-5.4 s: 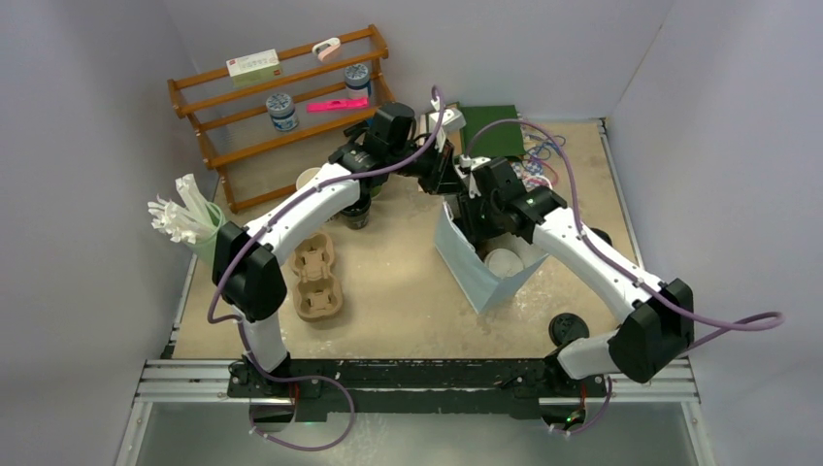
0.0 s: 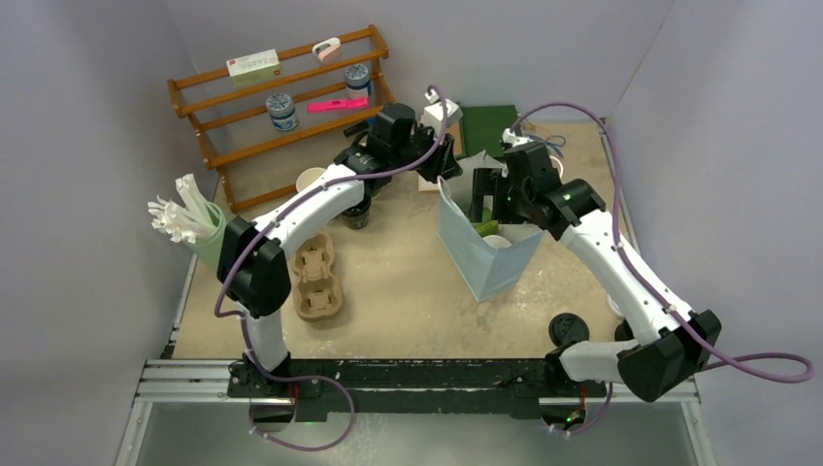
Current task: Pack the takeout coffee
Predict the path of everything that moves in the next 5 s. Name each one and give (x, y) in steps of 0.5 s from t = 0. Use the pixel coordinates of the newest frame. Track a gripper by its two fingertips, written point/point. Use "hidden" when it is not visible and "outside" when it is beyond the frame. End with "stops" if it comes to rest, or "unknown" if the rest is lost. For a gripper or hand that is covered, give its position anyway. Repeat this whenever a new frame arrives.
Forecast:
light blue paper bag: (489, 232) (489, 233) (489, 234) (489, 235) (489, 236) (489, 237) (488, 232) (485, 214) (487, 196) (471, 204) (464, 206)
green cup with black lid: (486, 227) (485, 228) (483, 230) (482, 231) (481, 233) (479, 234) (476, 229) (469, 208) (467, 193) (463, 193) hidden
cup with white lid: (495, 246) (494, 248) (492, 250) (491, 253) (490, 255) (488, 257) (486, 254) (481, 240) (485, 220) (491, 207) hidden
left gripper: (451, 179)/(458, 174) (450, 178)/(457, 173) (450, 178)/(456, 173) (449, 178)/(454, 172) (448, 177)/(453, 172) (447, 177)/(452, 172) (448, 176)/(453, 171) (452, 174)/(457, 169) (450, 171)/(455, 166) (434, 189)/(438, 182) (429, 181)/(437, 175)
right gripper: (473, 220)/(495, 215) (471, 223)/(494, 217) (470, 226)/(493, 220) (468, 228)/(492, 222) (466, 231)/(491, 225) (464, 234)/(489, 227) (461, 230)/(485, 226) (455, 210)/(475, 216) (455, 183)/(474, 207) (481, 170)/(504, 184) (457, 173)/(478, 184)

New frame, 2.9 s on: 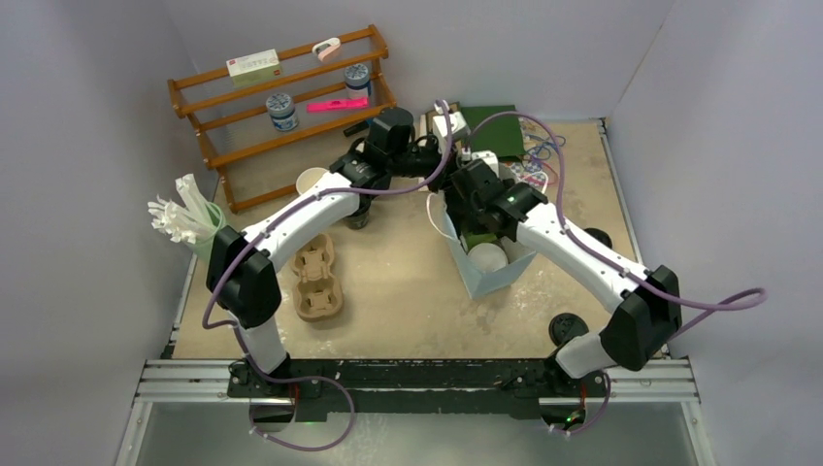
light blue paper bag: (489, 238) (485, 218) (485, 204) (476, 202) (466, 206) (459, 208) (456, 204) stops
green cup with black lid: (478, 236) (469, 211) (467, 200) (464, 193) hidden hidden hidden (441, 194) (441, 196) hidden hidden
cup with white lid: (487, 259) (482, 243) (478, 231) (490, 210) hidden hidden hidden (469, 210) (471, 210) hidden hidden
left gripper: (446, 176)/(451, 171) (451, 176)/(456, 171) (454, 167)/(459, 162) (438, 185)/(443, 179) (430, 183)/(437, 177) (425, 175)/(436, 170) (417, 179)/(425, 176) (412, 183)/(418, 180) (413, 194)/(419, 189) (414, 208)/(420, 202) (409, 215)/(414, 210)
right gripper: (463, 236)/(489, 229) (457, 215)/(477, 218) (451, 197)/(469, 214) (476, 173)/(498, 190) (464, 172)/(486, 184) (441, 175)/(460, 184) (442, 174)/(461, 183) (447, 165)/(469, 174) (448, 171)/(472, 179) (437, 193)/(462, 198) (424, 204)/(446, 207)

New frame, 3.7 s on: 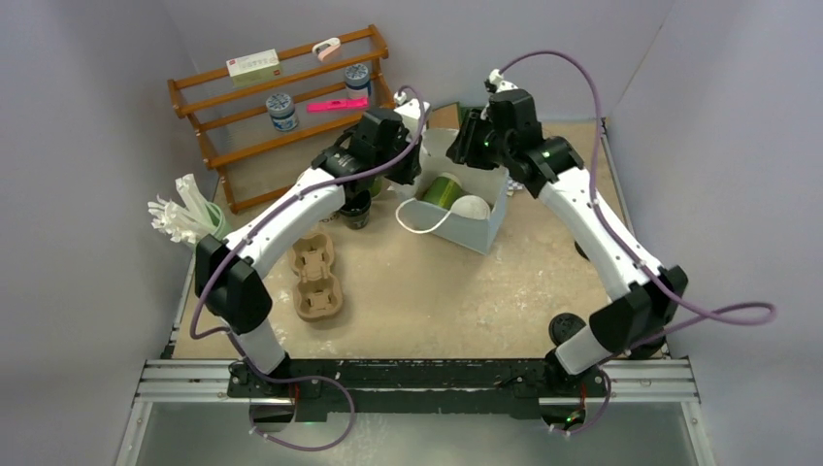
light blue paper bag: (453, 197) (456, 206) (455, 203) (448, 202) (446, 200) (444, 199) (445, 204) (446, 208) (451, 214) (449, 213) (443, 207)
green cup with black lid: (441, 194) (441, 198) hidden hidden hidden (423, 202) hidden hidden (433, 225) (430, 224) (426, 221)
left gripper: (410, 184)/(417, 180) (415, 202)/(422, 197) (413, 212)/(419, 207) (405, 215)/(411, 210) (400, 211)/(406, 206) (397, 210)/(402, 205) (399, 210)/(405, 205) (402, 210)/(408, 205) (407, 223)/(413, 217) (404, 234)/(409, 228) (398, 238)/(403, 232)
right gripper: (451, 157)/(475, 166) (445, 183)/(471, 189) (431, 202)/(454, 206) (420, 204)/(442, 207) (421, 201)/(440, 206) (427, 199)/(443, 204) (424, 205)/(442, 210) (421, 212)/(440, 216) (418, 232)/(441, 235) (414, 237)/(437, 244) (411, 231)/(433, 242)

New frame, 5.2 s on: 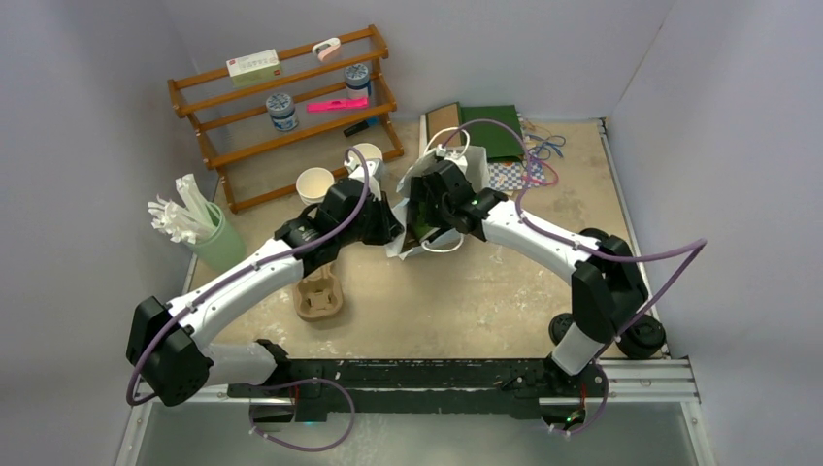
light blue paper bag: (440, 203) (431, 198) (426, 197) (425, 197) (430, 198) (422, 184) (420, 178) (415, 173) stops
green cup with black lid: (423, 220) hidden hidden (404, 207) (411, 172) (445, 133) (488, 200) (481, 300) (456, 319) (440, 303) (437, 296)
brown cardboard cup carrier: (426, 229) hidden hidden hidden hidden (418, 202) (419, 198) hidden hidden hidden hidden
left gripper: (396, 238)/(401, 232) (385, 234)/(390, 228) (379, 232)/(386, 227) (377, 232)/(383, 227) (379, 232)/(385, 226) (374, 228)/(381, 223) (382, 203)/(387, 182) (381, 219)/(389, 176) (386, 283)/(411, 260) (409, 297)/(431, 274) (423, 302)/(437, 277)
right gripper: (410, 228)/(432, 239) (395, 236)/(413, 239) (392, 231)/(411, 234) (392, 220)/(411, 226) (405, 154)/(405, 194) (445, 127)/(432, 156) (482, 192)/(488, 215) (466, 291)/(506, 304) (441, 302)/(481, 324) (430, 283)/(461, 313) (431, 265)/(462, 300)

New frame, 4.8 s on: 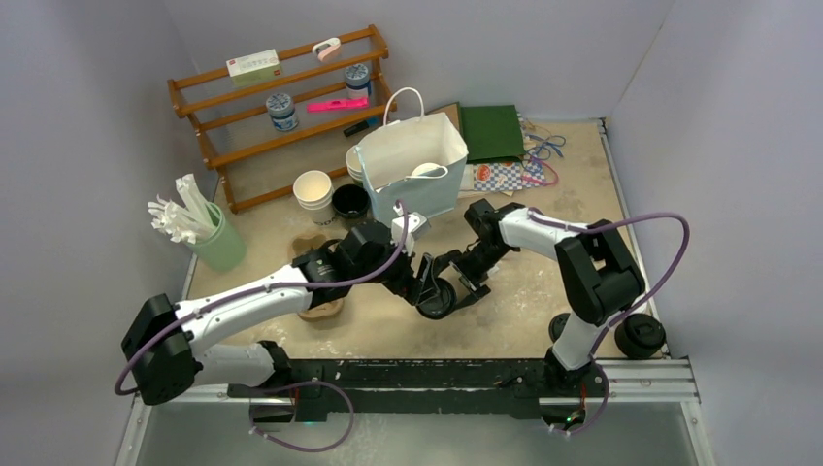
green cup with black lid: (436, 297) (440, 292) (436, 296) (436, 296) (436, 296) (436, 296) (436, 296) (440, 294) (441, 293) (441, 278) (441, 234)
left gripper: (419, 305)/(435, 279) (432, 296)/(442, 272) (427, 292)/(439, 270) (397, 255)/(402, 219) (366, 217)/(365, 168) (360, 216)/(358, 165) (359, 214)/(355, 159) (361, 212)/(357, 156) (352, 188)/(346, 137) (347, 154)/(342, 115) (380, 144)/(386, 131)
right gripper: (428, 274)/(459, 305) (437, 247)/(467, 291) (458, 248)/(493, 273) (437, 274)/(475, 287) (416, 300)/(456, 301) (417, 305)/(456, 304) (415, 303)/(457, 303) (419, 293)/(461, 293) (420, 290)/(462, 290) (424, 272)/(457, 279) (436, 218)/(443, 251)

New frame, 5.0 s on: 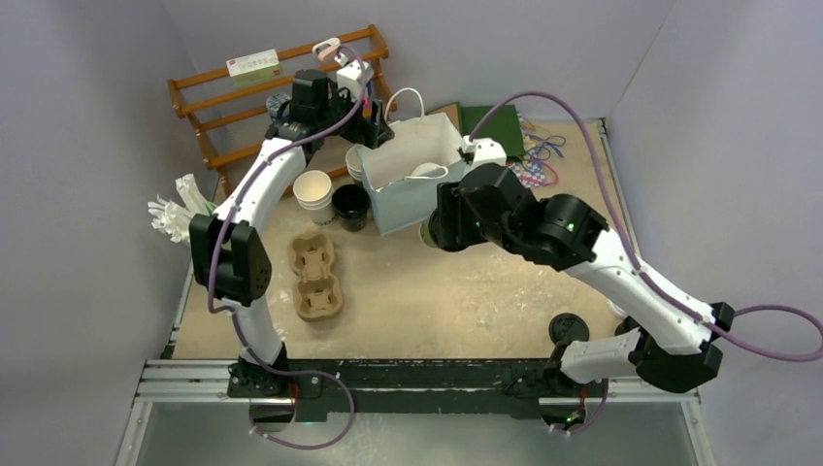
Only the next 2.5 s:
light blue paper bag: (413, 173) (415, 170) (462, 191) (463, 239) (477, 252) (482, 272)
green cup with black lid: (441, 230) (473, 160) (476, 158) (475, 223) hidden (453, 281)
cup with white lid: (426, 175) (426, 173) (474, 193) (473, 250) hidden hidden
brown cardboard cup carrier: hidden hidden hidden (463, 254) (466, 252) (464, 273)
left gripper: (382, 143)/(390, 133) (391, 136)/(399, 130) (433, 158)/(442, 152) (445, 202)/(454, 195) (458, 216)/(465, 210) (463, 241)/(471, 234)
right gripper: (437, 214)/(442, 248) (472, 141)/(477, 185) (475, 139)/(478, 183) (469, 213)/(476, 251) (456, 254)/(463, 289) (445, 263)/(453, 301)

